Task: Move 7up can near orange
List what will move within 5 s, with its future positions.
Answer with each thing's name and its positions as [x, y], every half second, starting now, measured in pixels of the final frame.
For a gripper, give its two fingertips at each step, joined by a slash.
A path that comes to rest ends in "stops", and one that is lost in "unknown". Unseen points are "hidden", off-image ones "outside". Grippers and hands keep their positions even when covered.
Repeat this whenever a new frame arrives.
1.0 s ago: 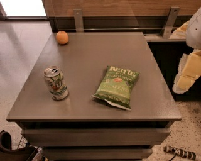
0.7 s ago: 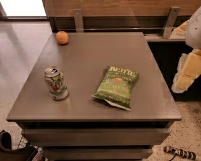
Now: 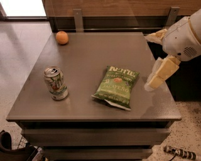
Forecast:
7up can: [56, 83] [56, 83] [56, 83] [56, 83] [56, 83] [56, 83] [55, 84] [52, 87] [51, 88] [56, 83] [68, 72]
robot gripper: [147, 88]/[145, 38] [126, 89]/[128, 38] [109, 92]/[113, 40] [94, 95]/[100, 44] [73, 101]/[80, 51] [57, 104]/[63, 56] [48, 101]/[54, 62] [42, 95]/[48, 70] [39, 93]/[46, 72] [45, 87]/[52, 68] [60, 72]/[68, 58]

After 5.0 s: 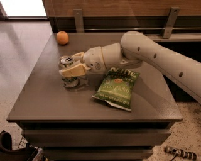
7up can: [68, 72] [68, 72] [72, 67] [80, 58] [89, 51] [95, 40] [104, 25] [99, 35] [91, 45] [87, 47] [86, 47]
robot gripper: [60, 72]/[68, 58] [59, 74]/[67, 59] [64, 67]/[71, 54] [72, 58]/[79, 47] [81, 50]/[88, 41] [87, 40]/[94, 30] [95, 24]/[104, 14] [91, 35]/[99, 25] [84, 44]/[92, 35] [79, 47]/[89, 37] [79, 47]/[88, 38]

